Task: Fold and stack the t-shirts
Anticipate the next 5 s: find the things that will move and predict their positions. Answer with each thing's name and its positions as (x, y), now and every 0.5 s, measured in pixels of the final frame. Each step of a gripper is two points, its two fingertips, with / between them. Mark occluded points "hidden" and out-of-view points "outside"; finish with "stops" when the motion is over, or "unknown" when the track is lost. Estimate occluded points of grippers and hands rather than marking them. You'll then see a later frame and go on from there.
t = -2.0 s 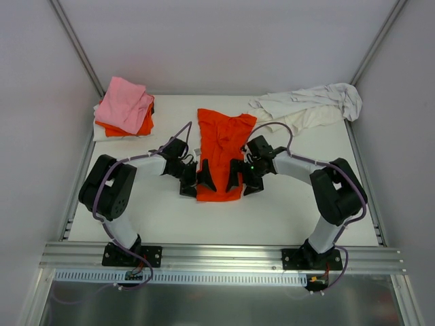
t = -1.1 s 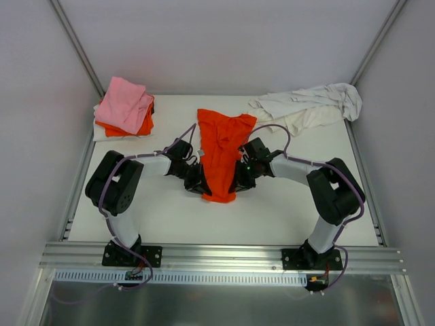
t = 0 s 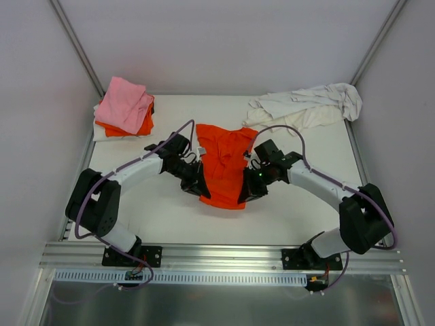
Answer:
orange t-shirt: (224, 165) (226, 154) stops
robot's left gripper: (209, 196)/(210, 196) (217, 164)/(218, 163) (217, 157)/(217, 156) (212, 171)/(212, 170) (223, 150)/(223, 149) (215, 136)/(216, 134) (207, 129)/(211, 110) (201, 134)/(209, 118) (194, 145)/(206, 134) (195, 139)/(206, 131) (206, 140)/(217, 133)
robot's right gripper: (240, 202)/(240, 202) (243, 173)/(243, 173) (240, 167)/(240, 167) (241, 179)/(241, 179) (235, 167)/(235, 167) (240, 147)/(241, 148) (249, 127)/(261, 141) (253, 135)/(269, 145) (243, 136)/(261, 141) (238, 134)/(255, 139) (235, 131)/(251, 138)

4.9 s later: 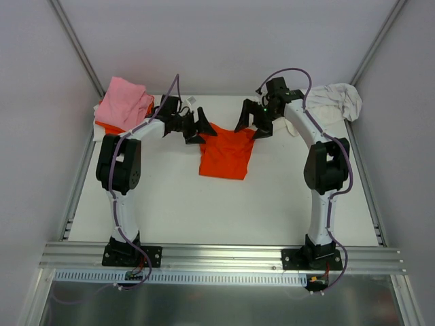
robot's left gripper: (205, 141)/(216, 134) (206, 134)/(217, 128) (206, 136)/(217, 130) (206, 137)/(218, 131) (207, 134)/(219, 128) (209, 134)/(220, 129) (216, 134)/(217, 134) (216, 136)/(217, 135) (216, 138)/(216, 138) (215, 139)/(216, 139) (213, 142)/(213, 142)
robot's right gripper: (236, 132)/(252, 138) (232, 132)/(248, 139) (232, 136)/(247, 143) (231, 138)/(246, 146) (233, 137)/(248, 145) (234, 136)/(245, 142) (236, 140)/(236, 140) (238, 146)/(238, 146) (238, 146)/(238, 146) (239, 148)/(239, 148) (242, 155)/(242, 155)

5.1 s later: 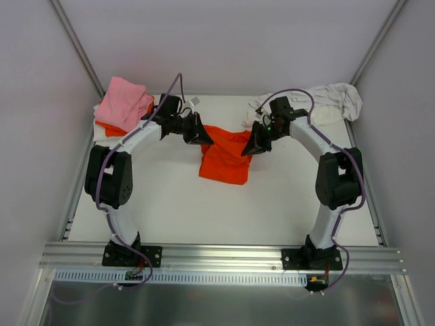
robot's left gripper: (213, 142)/(213, 142) (215, 149)/(215, 149) (212, 153)/(212, 152) (214, 141)/(214, 140) (219, 133)/(219, 133) (213, 138)/(214, 138) (212, 149)/(212, 149) (214, 137)/(214, 137) (193, 136)/(208, 127) (193, 137)/(207, 131) (201, 144)/(207, 140)
robot's right gripper: (243, 155)/(243, 155) (240, 164)/(240, 164) (235, 166)/(235, 166) (238, 152)/(238, 152) (240, 148)/(240, 148) (246, 153)/(246, 153) (245, 159)/(245, 159) (241, 145)/(243, 146) (256, 129)/(270, 140) (248, 134)/(263, 143) (240, 147)/(240, 147)

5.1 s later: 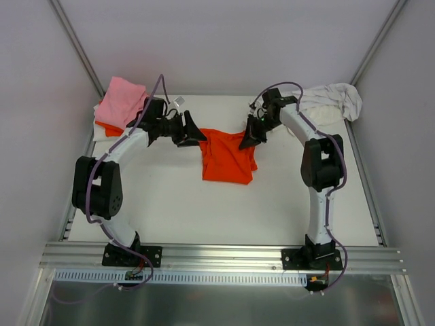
robot's left gripper: (200, 143)/(207, 138) (195, 144)/(208, 136) (191, 147)/(205, 139) (195, 147)/(209, 140) (219, 135)/(220, 135) (227, 142)/(228, 142) (219, 152)/(219, 152) (213, 147)/(222, 143) (197, 145)/(212, 137) (198, 154)/(211, 145) (204, 150)/(214, 141)
robot's right gripper: (240, 149)/(240, 149) (237, 154)/(237, 154) (241, 139)/(241, 139) (237, 129)/(251, 138) (251, 130)/(267, 138) (253, 141)/(270, 149) (254, 141)/(271, 150) (256, 145)/(274, 152) (256, 150)/(274, 158) (257, 152)/(274, 159) (258, 155)/(277, 162)

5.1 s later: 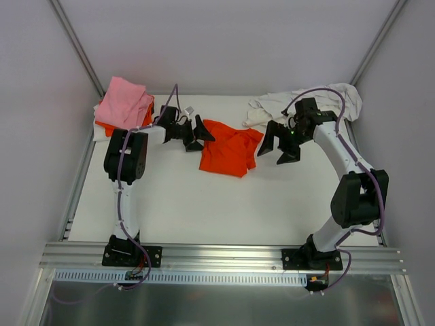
orange t-shirt: (230, 149) (234, 150) (238, 151) (238, 150) (226, 141) (208, 134) (194, 130) (198, 141) (201, 149) (203, 152) (203, 152)
robot's left gripper: (205, 149)/(215, 140) (213, 148)/(221, 140) (220, 152)/(224, 148) (222, 150)/(222, 150) (211, 140)/(211, 139) (192, 125)/(193, 125) (181, 121)/(182, 120) (183, 139)/(184, 139) (184, 154)/(192, 148) (178, 160)/(194, 152) (170, 163)/(189, 155)
robot's right gripper: (259, 155)/(277, 162) (259, 150)/(278, 157) (259, 147)/(277, 155) (259, 147)/(278, 155) (258, 148)/(277, 156) (257, 149)/(274, 158) (255, 149)/(272, 158) (255, 149)/(272, 158) (255, 146)/(271, 154) (250, 140)/(266, 149) (221, 157)/(237, 164)

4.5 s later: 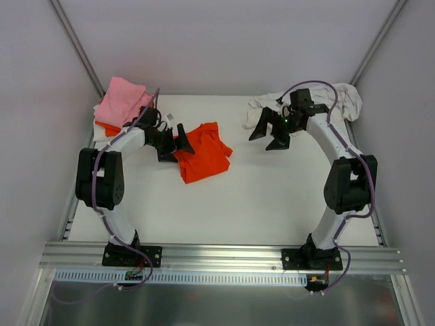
orange t-shirt: (203, 152) (203, 152) (202, 153) (202, 153) (202, 152) (202, 152) (204, 151) (206, 148) (206, 140) (196, 135) (185, 135)
robot's left gripper: (178, 160)/(194, 152) (170, 163)/(189, 155) (168, 164)/(186, 158) (181, 162)/(196, 154) (181, 166)/(196, 158) (182, 164)/(196, 156) (184, 160)/(197, 152) (192, 151)/(201, 144) (198, 147)/(199, 147) (184, 120)/(185, 120) (176, 130)/(178, 130)
robot's right gripper: (250, 140)/(266, 149) (221, 157)/(237, 164) (222, 157)/(237, 165) (227, 155)/(242, 163) (230, 156)/(245, 164) (230, 158)/(246, 166) (233, 161)/(249, 168) (234, 160)/(251, 167) (235, 158)/(252, 165) (233, 156)/(250, 163) (238, 157)/(254, 164)

